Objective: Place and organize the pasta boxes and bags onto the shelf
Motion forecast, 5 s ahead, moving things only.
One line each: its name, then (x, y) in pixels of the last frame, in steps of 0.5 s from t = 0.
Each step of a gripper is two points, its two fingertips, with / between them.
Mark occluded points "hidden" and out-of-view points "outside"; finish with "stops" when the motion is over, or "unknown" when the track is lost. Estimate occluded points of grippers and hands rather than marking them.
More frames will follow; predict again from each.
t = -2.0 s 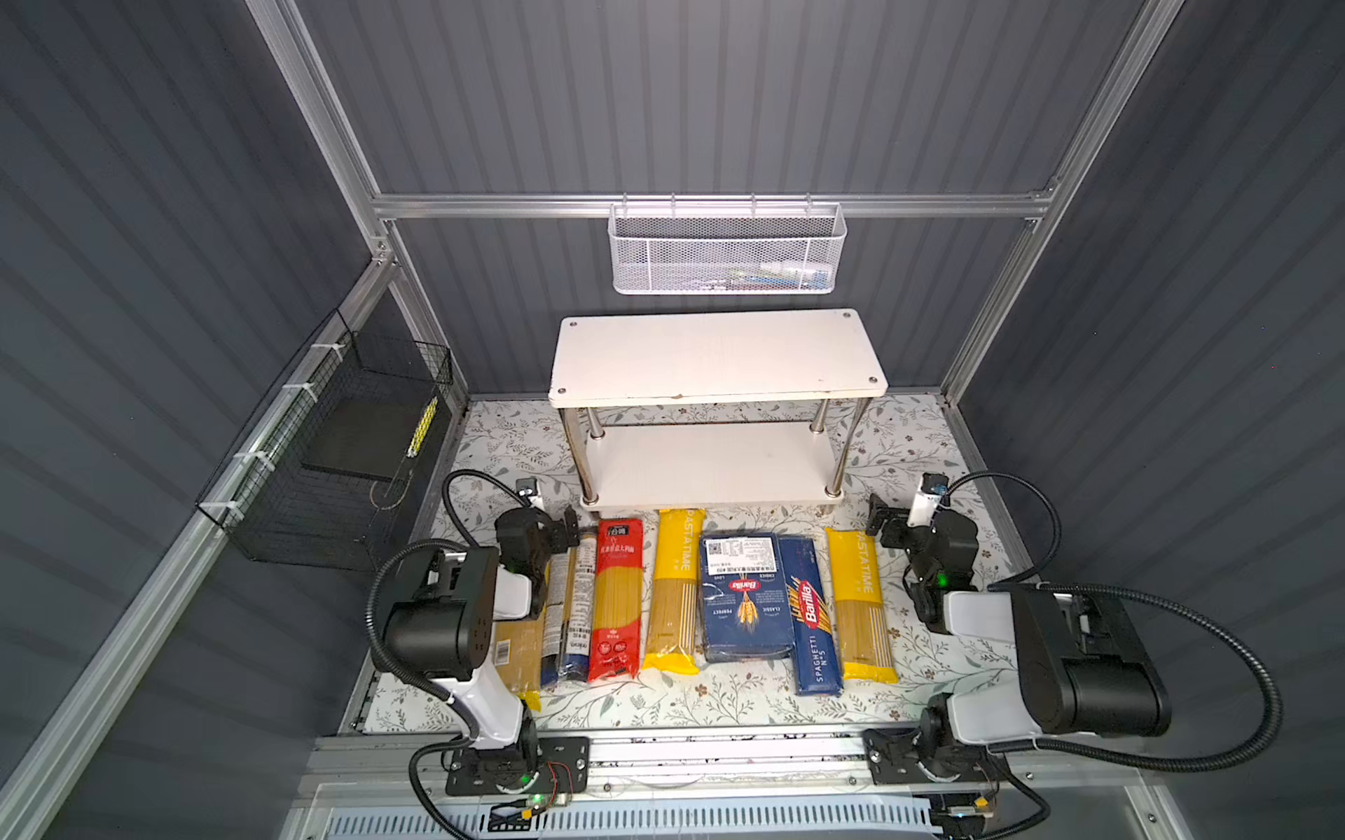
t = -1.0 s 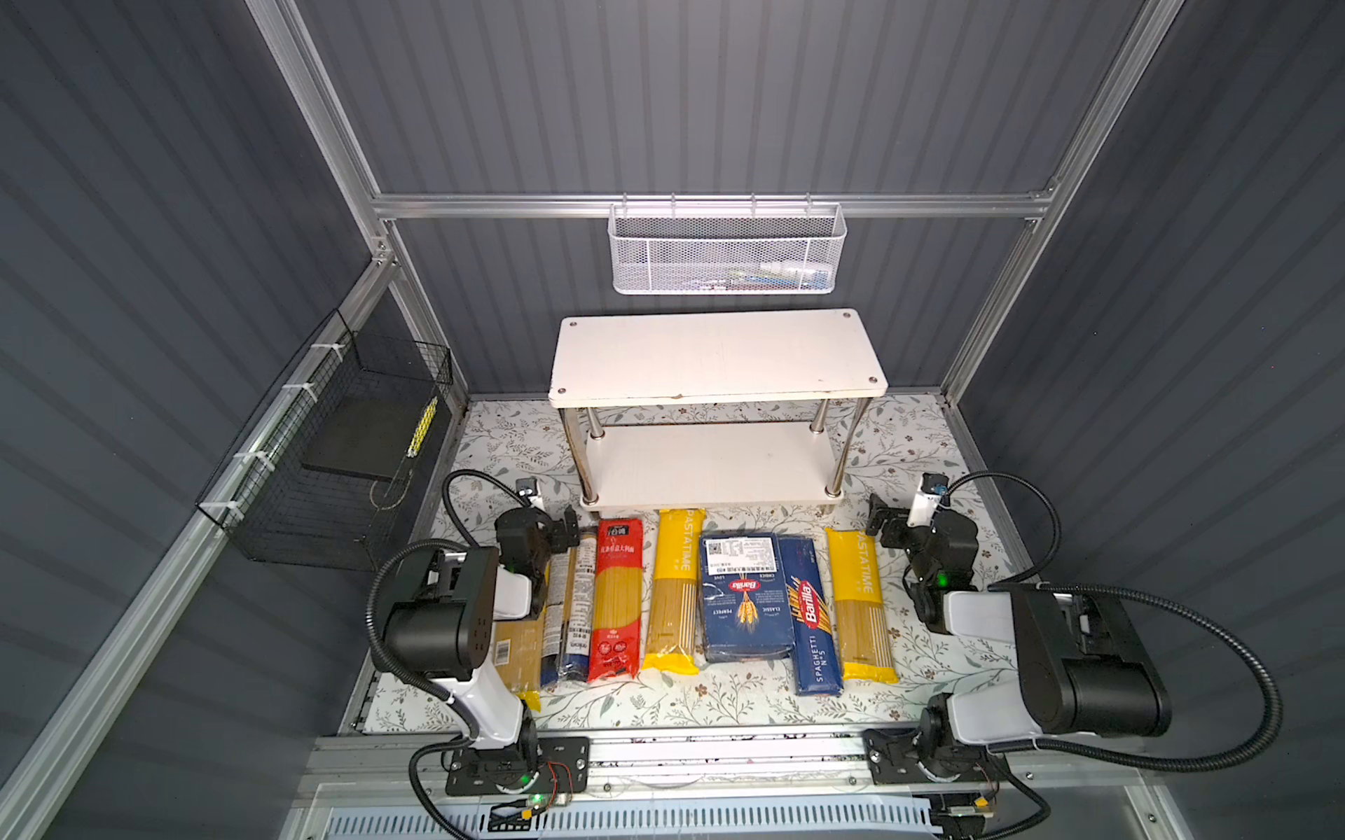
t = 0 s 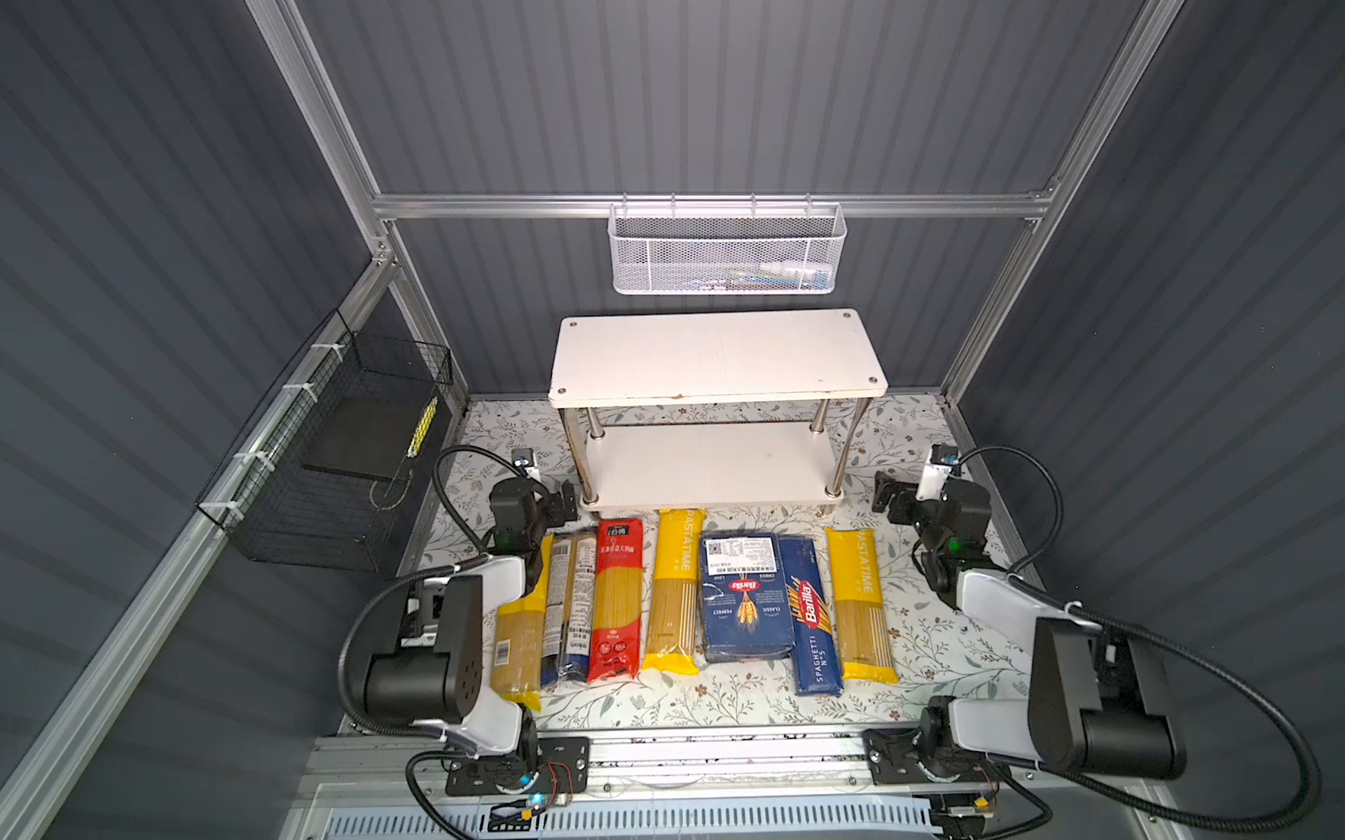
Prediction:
left gripper: (569, 483)/(565, 510) (603, 483)/(601, 510) (607, 510)/(603, 535) (610, 521)/(603, 547) stops
right gripper: (878, 475)/(876, 504) (855, 498)/(853, 529) (857, 535)/(853, 567) (843, 551)/(844, 583) (830, 565)/(836, 598) (826, 584)/(864, 603) (824, 588)/(876, 598) (822, 588)/(883, 594) (825, 588)/(881, 592) stops

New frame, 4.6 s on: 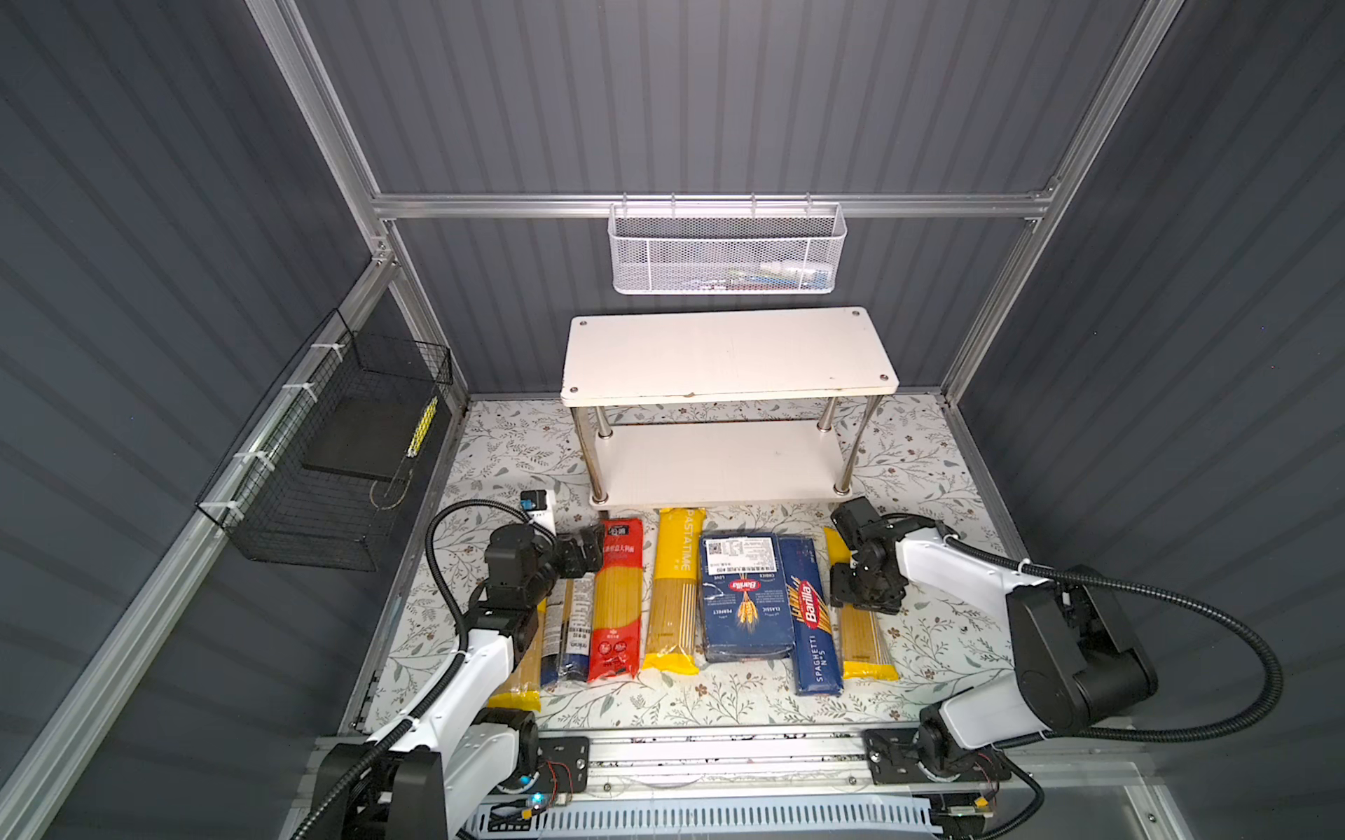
yellow spaghetti bag: (857, 605) (856, 604) (855, 603) (852, 597) (849, 591) (847, 581) (838, 546) (835, 503) (840, 458) (856, 387) (858, 353)
right gripper: (832, 588)/(872, 590) (833, 588)/(870, 590) (834, 588)/(868, 590) (834, 587)/(863, 592) (834, 585)/(859, 594) (832, 576)/(855, 589) (821, 543)/(846, 558) (818, 499)/(843, 514) (821, 456)/(846, 469) (837, 390)/(862, 401) (842, 359)/(865, 370)

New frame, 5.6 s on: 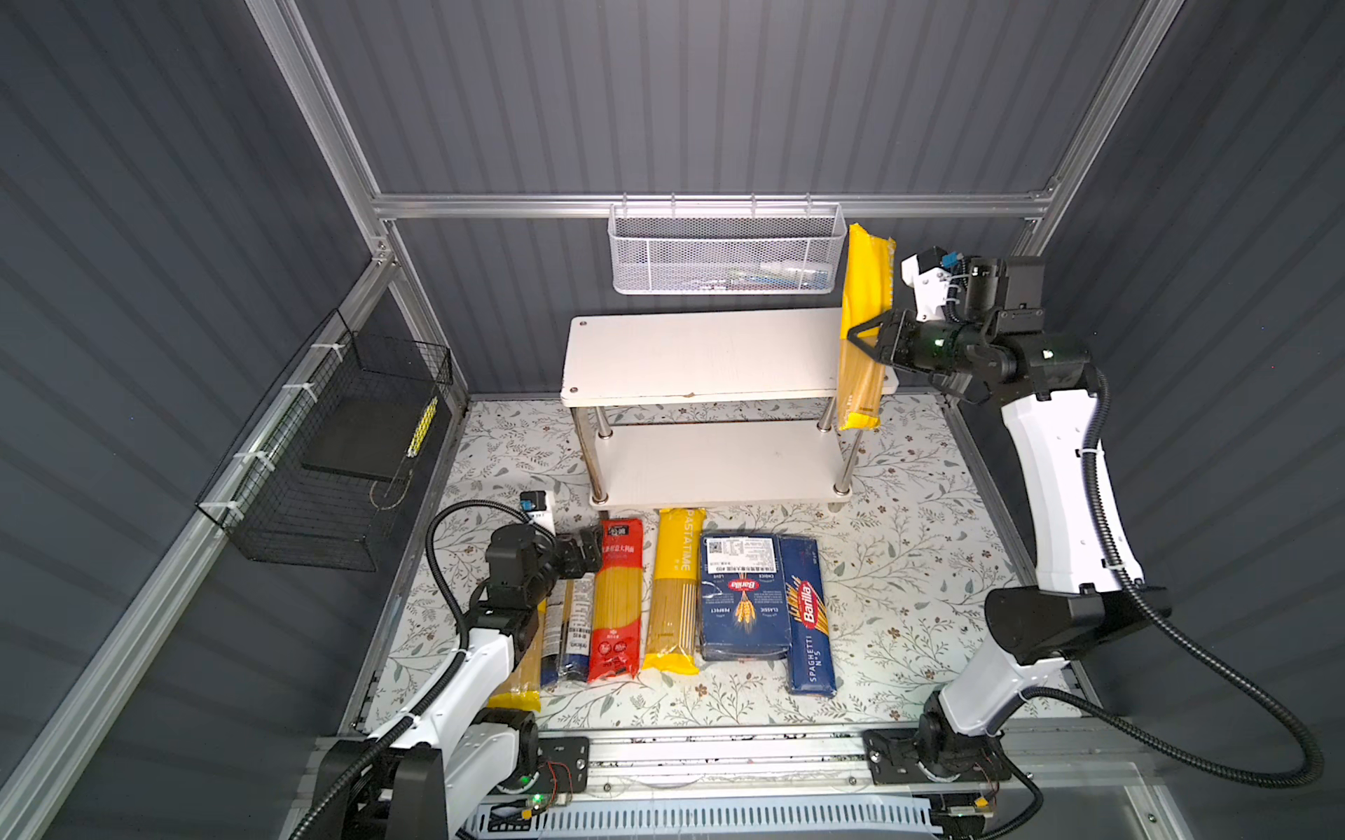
right gripper: (847, 332)/(870, 344) (843, 328)/(868, 340) (851, 323)/(874, 336) (853, 325)/(874, 340) (847, 323)/(866, 346) (860, 344)/(879, 375) (868, 388)/(889, 424) (855, 407)/(880, 445) (834, 411)/(861, 449) (820, 402)/(847, 436) (816, 397)/(843, 431)

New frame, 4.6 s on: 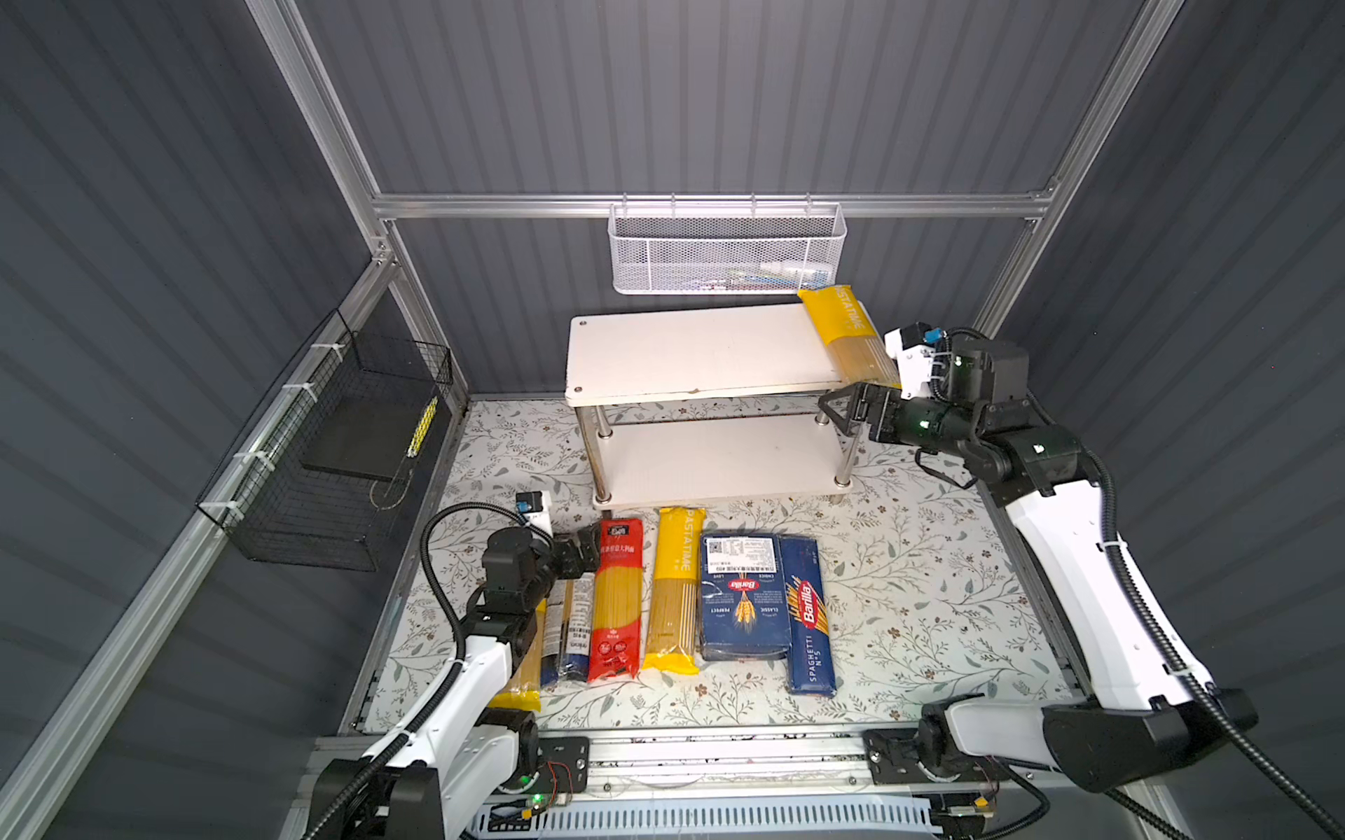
right gripper: (817, 399)/(845, 433) (815, 399)/(843, 433) (813, 435)/(843, 472) (811, 481)/(845, 519) (801, 538)/(825, 572) (792, 581)/(811, 614) (787, 600)/(812, 628) (800, 629)/(828, 654) (788, 647)/(829, 664) (782, 660)/(832, 671) (788, 660)/(837, 667)

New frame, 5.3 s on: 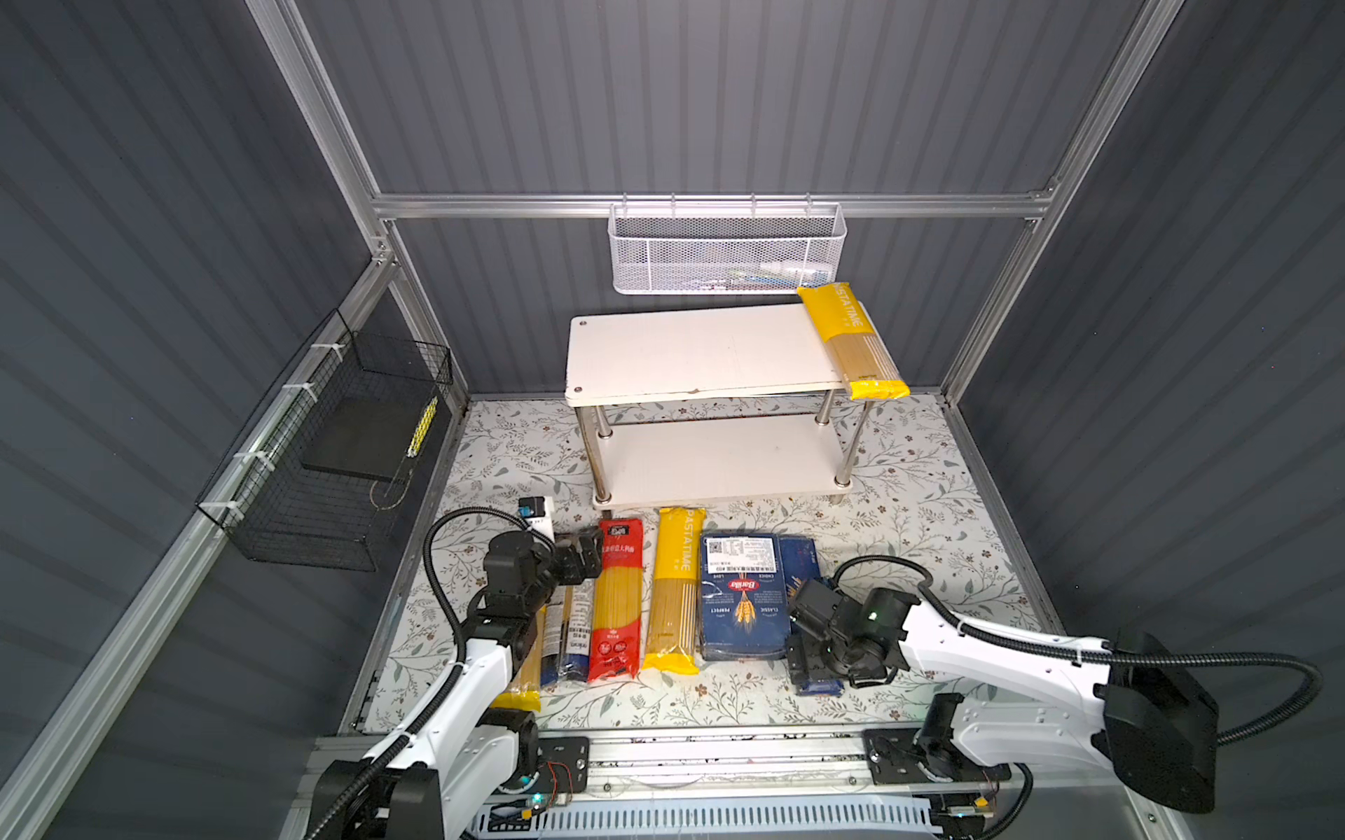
right gripper: (790, 657)/(838, 664) (794, 651)/(841, 657) (796, 651)/(841, 655) (800, 644)/(842, 651) (802, 641)/(843, 648) (798, 643)/(843, 646) (794, 647)/(847, 645) (790, 643)/(849, 640) (794, 639)/(849, 637) stops

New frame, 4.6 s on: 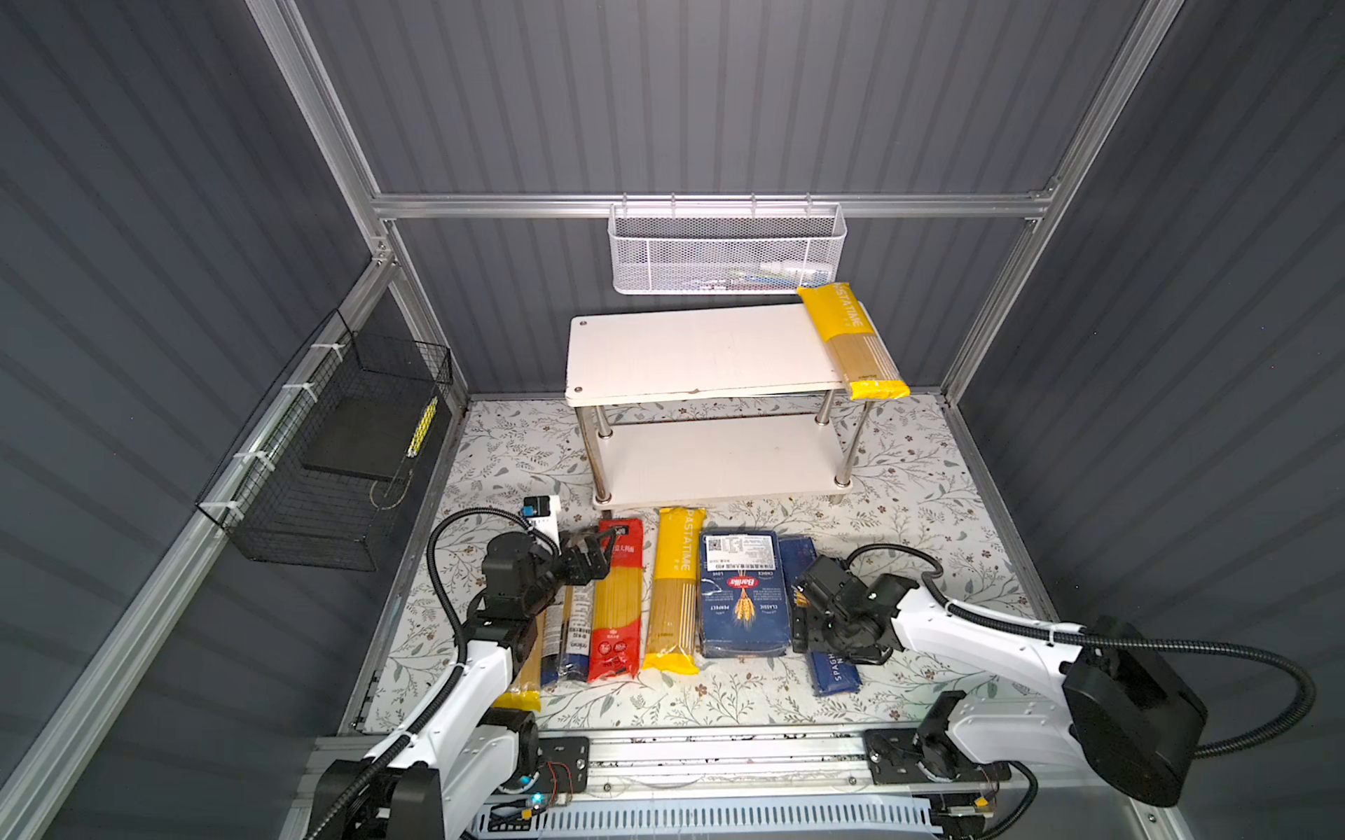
narrow blue Barilla spaghetti box: (817, 615) (817, 614) (818, 614) (819, 615) (821, 614) (823, 609) (826, 605) (817, 586) (790, 584) (768, 542) (763, 488)
right gripper: (792, 632)/(847, 630) (797, 629)/(844, 628) (800, 629)/(842, 630) (803, 631)/(841, 632) (806, 630)/(842, 633) (810, 626)/(844, 631) (813, 622)/(847, 628) (807, 609)/(841, 613) (782, 605)/(820, 607) (762, 565)/(802, 568) (756, 514)/(796, 517)

